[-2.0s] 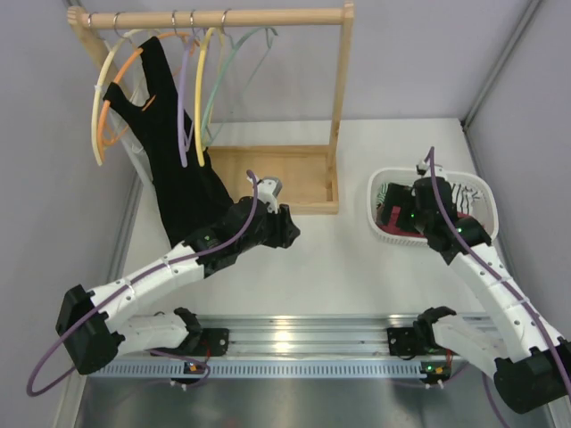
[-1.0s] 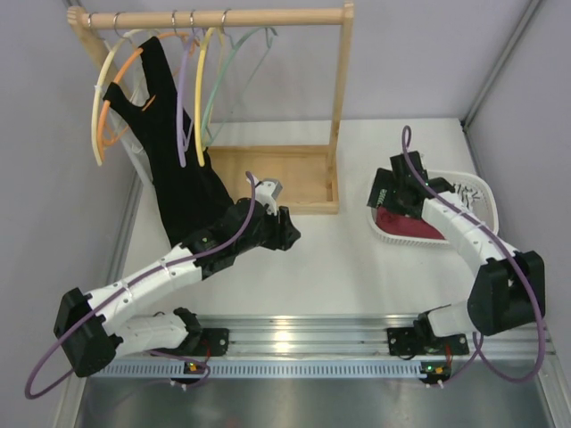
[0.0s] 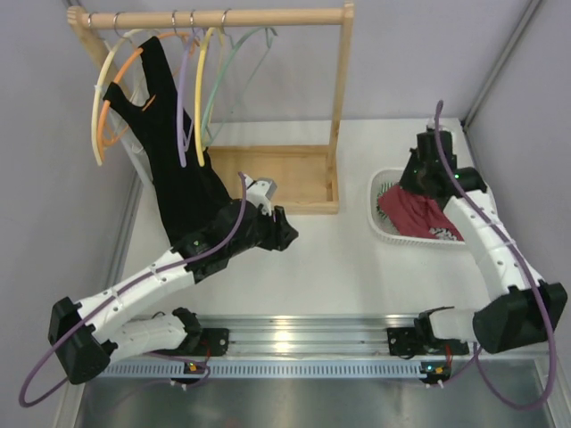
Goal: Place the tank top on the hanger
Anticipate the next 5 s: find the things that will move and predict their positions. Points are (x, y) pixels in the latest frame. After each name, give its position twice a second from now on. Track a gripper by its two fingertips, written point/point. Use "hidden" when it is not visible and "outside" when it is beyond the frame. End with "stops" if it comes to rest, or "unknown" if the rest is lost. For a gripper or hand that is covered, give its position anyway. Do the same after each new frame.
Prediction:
dark red tank top: (418, 212) (359, 167) (343, 232) (335, 245) (335, 245) (335, 245) (329, 233) (335, 239) (323, 243) (314, 249) (311, 251)
robot's left gripper: (283, 230)/(296, 233) (279, 224)/(293, 228) (264, 219)/(280, 223) (265, 246)/(280, 249) (280, 260)/(294, 262) (283, 260)/(296, 263) (284, 257)/(296, 260) (291, 253)/(302, 257) (283, 245)/(294, 247) (241, 251)/(255, 249) (245, 249)/(259, 249)
robot's right gripper: (403, 182)/(403, 183) (392, 128)/(393, 128) (330, 187)/(331, 187) (325, 211)/(351, 213) (355, 269)/(377, 269) (360, 287)/(380, 287) (351, 222)/(351, 222) (345, 188)/(345, 188) (321, 217)/(322, 217) (265, 273)/(285, 266) (312, 236)/(336, 235)

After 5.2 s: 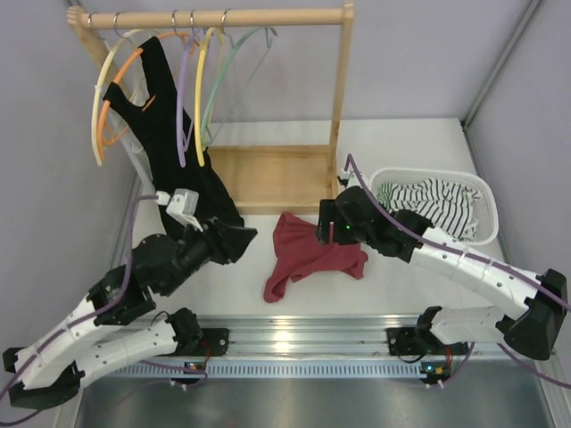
purple plastic hanger: (186, 96) (186, 96) (186, 96) (186, 96) (186, 96) (186, 96) (186, 96) (186, 96) (184, 95) (177, 91) (173, 99)
robot's left gripper: (242, 226)/(256, 229) (210, 115)/(239, 114) (128, 48)/(163, 39) (132, 67)/(157, 61) (157, 84)/(178, 79) (161, 85)/(180, 82) (170, 88)/(188, 86) (177, 99)/(194, 97) (186, 99)/(190, 99) (179, 94)/(183, 94) (175, 95)/(179, 95)
robot's right gripper: (317, 232)/(341, 230) (321, 234)/(345, 232) (324, 240)/(348, 237) (324, 241)/(348, 237) (326, 243)/(350, 239) stops

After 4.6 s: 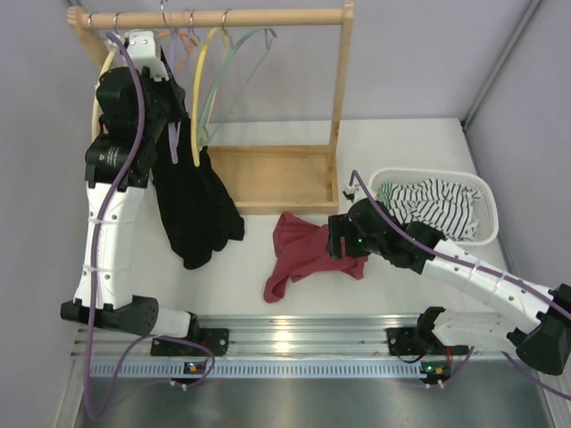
purple plastic hanger: (176, 90) (173, 102) (180, 138) (190, 188) (210, 223) (233, 244) (248, 251) (255, 254) (265, 254) (272, 252) (278, 252)
robot's left gripper: (177, 91)/(181, 91) (173, 100)/(177, 100) (177, 147)/(181, 147) (187, 197)/(191, 197) (201, 241)/(204, 240) (225, 256)/(227, 256) (235, 263)/(237, 264) (241, 266)/(243, 267) (248, 266)/(249, 267) (253, 263)/(255, 264) (257, 263)/(258, 264)
robot's right gripper: (328, 247)/(352, 242) (328, 247)/(352, 242) (328, 247)/(352, 242) (329, 249)/(353, 244) (328, 251)/(352, 246) (331, 249)/(353, 245) (343, 233)/(356, 233) (340, 234)/(350, 234) (349, 228)/(350, 228) stops

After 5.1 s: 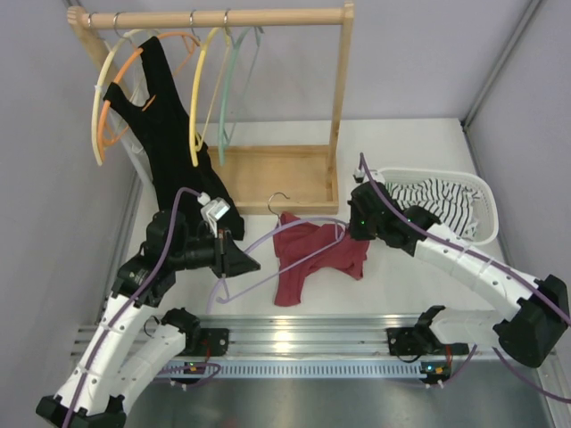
purple plastic hanger: (280, 252) (290, 252) (294, 256) (301, 254) (320, 250) (332, 247) (336, 248) (339, 249) (340, 249) (347, 241) (353, 239)
robot's left gripper: (259, 264)/(260, 265) (270, 263)/(271, 264) (270, 268)/(271, 269) (279, 265)/(280, 266) (305, 263)/(306, 264) (314, 263)/(315, 264) (319, 264)/(320, 265) (320, 268)/(321, 269) (319, 264)/(320, 265) (299, 243)/(306, 246) (276, 254)/(283, 256)
robot's right gripper: (350, 229)/(350, 229) (348, 231)/(348, 231) (352, 227)/(352, 227) (336, 228)/(336, 228) (336, 231)/(336, 231) (348, 226)/(353, 225) (334, 230)/(351, 222) (329, 227)/(340, 222) (336, 224)/(337, 224) (346, 215)/(347, 215) (357, 214)/(358, 213)

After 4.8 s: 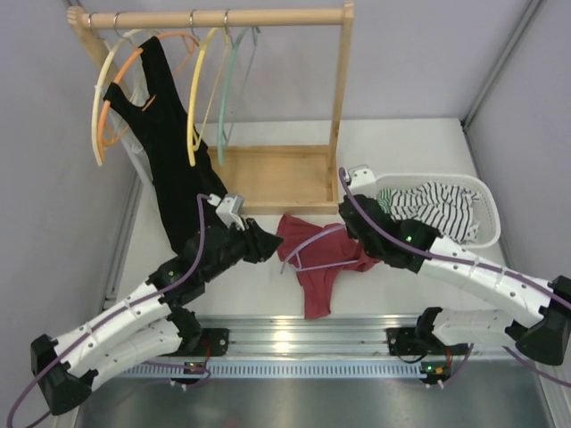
robot's left gripper: (274, 237)/(282, 238) (286, 286)/(292, 289) (296, 305)/(309, 310) (308, 306)/(319, 310) (313, 306)/(313, 306) (288, 295)/(288, 295) (273, 272)/(273, 272) (268, 269)/(268, 269) (270, 260)/(270, 260) (275, 247)/(275, 247) (279, 226)/(279, 226)
robot's right gripper: (353, 213)/(354, 213) (359, 214)/(360, 214) (360, 215)/(361, 215) (360, 215)/(361, 215) (360, 216)/(361, 215) (364, 211)/(365, 211) (369, 211)/(370, 211) (368, 211)/(369, 211) (364, 211)/(365, 211) (361, 213)/(362, 213) (348, 207)/(349, 207)

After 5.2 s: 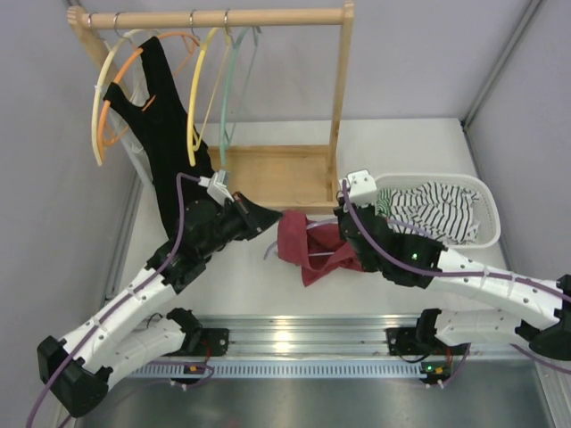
dark red tank top: (321, 245) (317, 241) (311, 235) (315, 244) (314, 249) (314, 252) (314, 253) (312, 255) (311, 257) (308, 260) (298, 255)
purple plastic hanger: (346, 234) (335, 226) (327, 222) (326, 215) (323, 217) (321, 222) (320, 223) (313, 227) (307, 230) (296, 238) (273, 240)
robot's left gripper: (281, 214)/(281, 214) (283, 202)/(283, 202) (280, 189)/(280, 189) (266, 168)/(277, 171) (266, 179)/(277, 191) (275, 197)/(284, 215) (279, 209)/(288, 227) (281, 222)/(288, 237) (282, 232)/(284, 236) (279, 243)/(281, 246) (259, 249)/(261, 250)
robot's right gripper: (342, 206)/(343, 206) (327, 199)/(328, 199) (319, 194)/(321, 193) (326, 179)/(327, 179) (318, 181)/(319, 180) (313, 187)/(314, 186) (313, 187)/(314, 187) (303, 191)/(304, 191) (298, 192)/(299, 191) (279, 203)/(312, 181) (297, 193)/(337, 172)

